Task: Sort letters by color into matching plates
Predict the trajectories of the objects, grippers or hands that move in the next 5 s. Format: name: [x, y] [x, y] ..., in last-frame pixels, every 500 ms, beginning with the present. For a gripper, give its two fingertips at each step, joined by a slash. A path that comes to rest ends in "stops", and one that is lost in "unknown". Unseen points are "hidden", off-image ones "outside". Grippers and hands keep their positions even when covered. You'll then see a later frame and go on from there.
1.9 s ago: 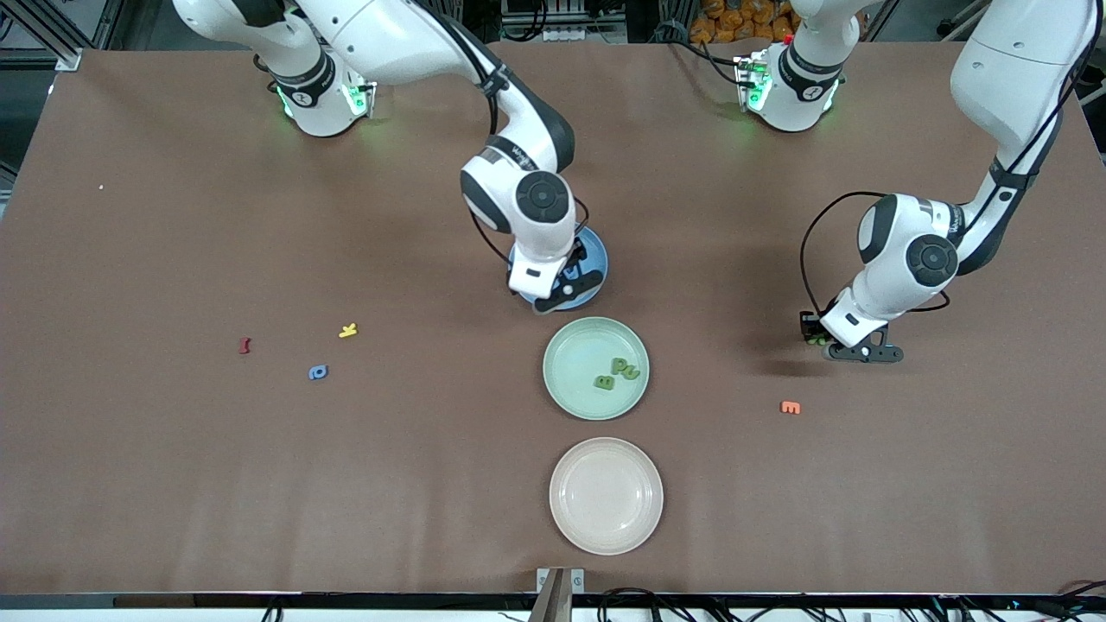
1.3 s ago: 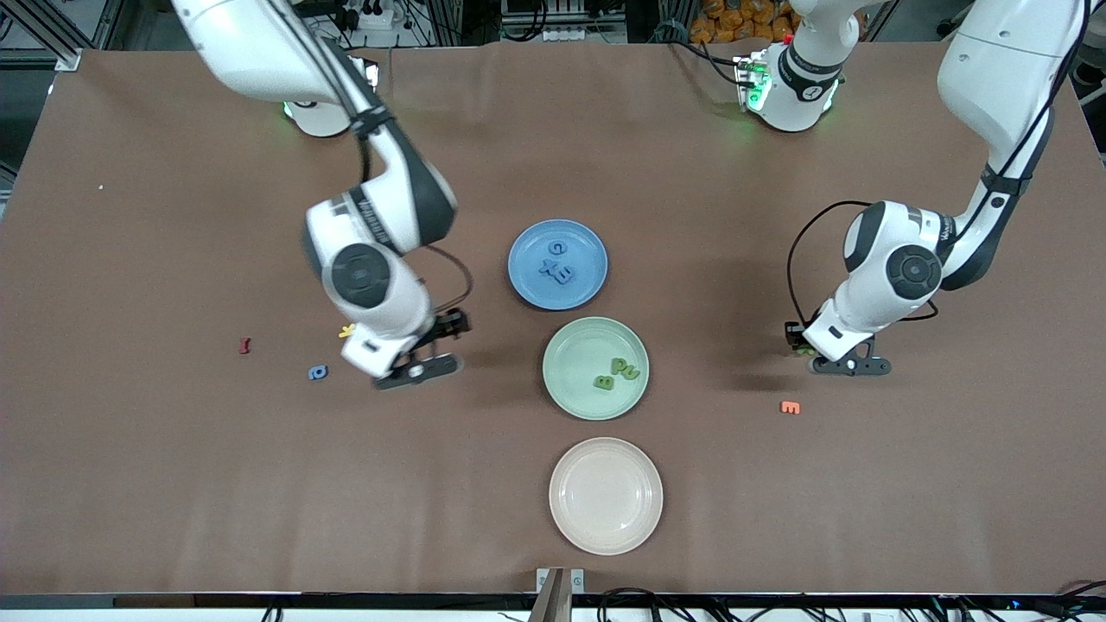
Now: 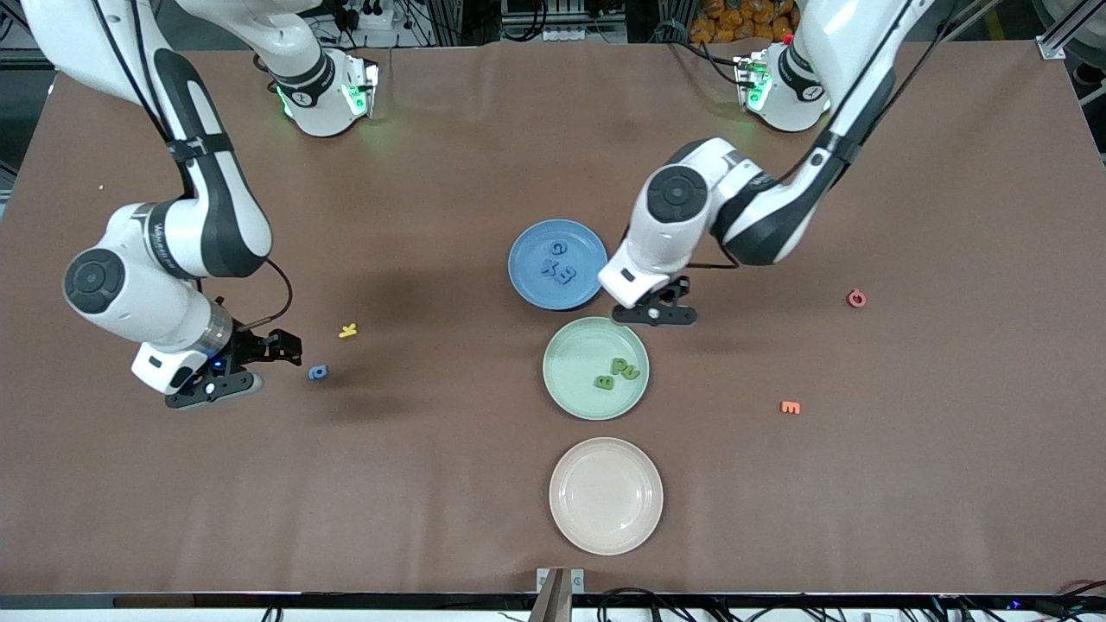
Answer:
robot's left gripper: [627, 303]/[645, 303] [582, 304]/[599, 304] [592, 348]/[609, 347] [573, 358]/[614, 356] [630, 368]/[684, 368] [690, 344]/[750, 346] [730, 313]/[796, 313] [835, 285]/[909, 283] [907, 256]/[986, 257] [936, 257]/[1011, 257] [927, 249]/[997, 249]
robot's right gripper: [248, 375]/[298, 362] [259, 372]/[306, 359] [271, 380]/[315, 367] [282, 382]/[325, 370] [297, 383]/[327, 373] [299, 382]/[325, 373] [305, 380]/[322, 375] [306, 373]/[323, 368] [361, 353]/[379, 348] [452, 321]/[469, 314] [514, 281]/[530, 272]

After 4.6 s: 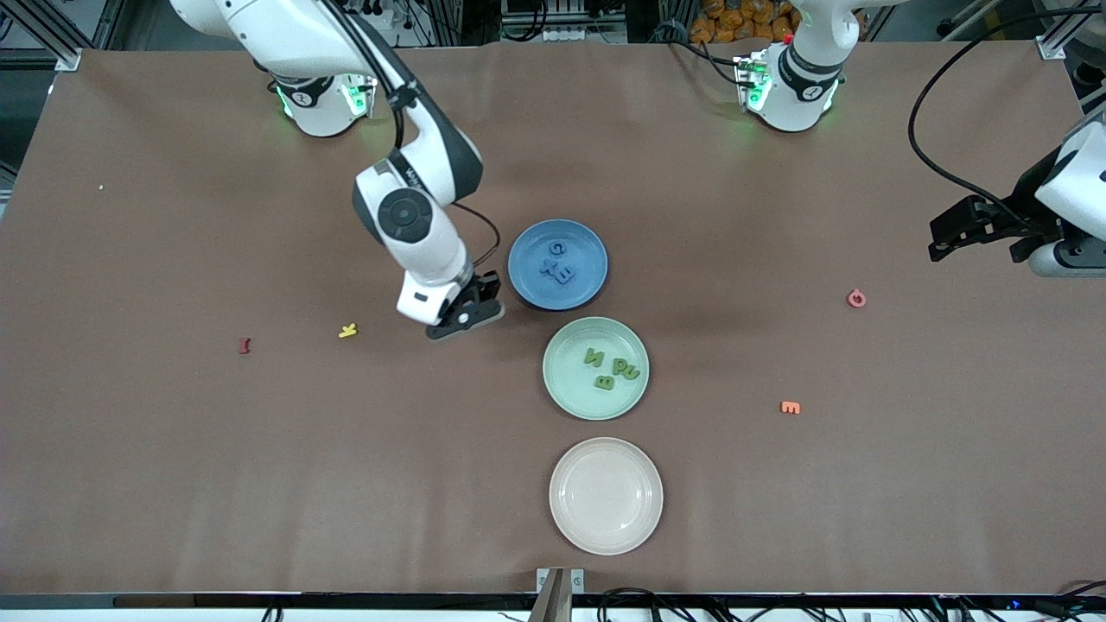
robot's left gripper: [935, 257]/[1009, 257] [925, 248]/[995, 248] [925, 248]/[995, 247] [916, 259]/[987, 261] [891, 259]/[963, 264] [888, 259]/[961, 264] [891, 258]/[963, 263] [900, 259]/[973, 263] [901, 258]/[974, 262] [910, 247]/[986, 250] [914, 242]/[990, 245]
robot's right gripper: [463, 315]/[480, 308] [521, 277]/[537, 268] [534, 279]/[557, 266] [482, 315]/[524, 293] [313, 375]/[365, 356] [160, 389]/[220, 377] [58, 338]/[126, 331] outside/[63, 222] [21, 234]/[88, 237] [37, 234]/[104, 238] [38, 234]/[106, 238]

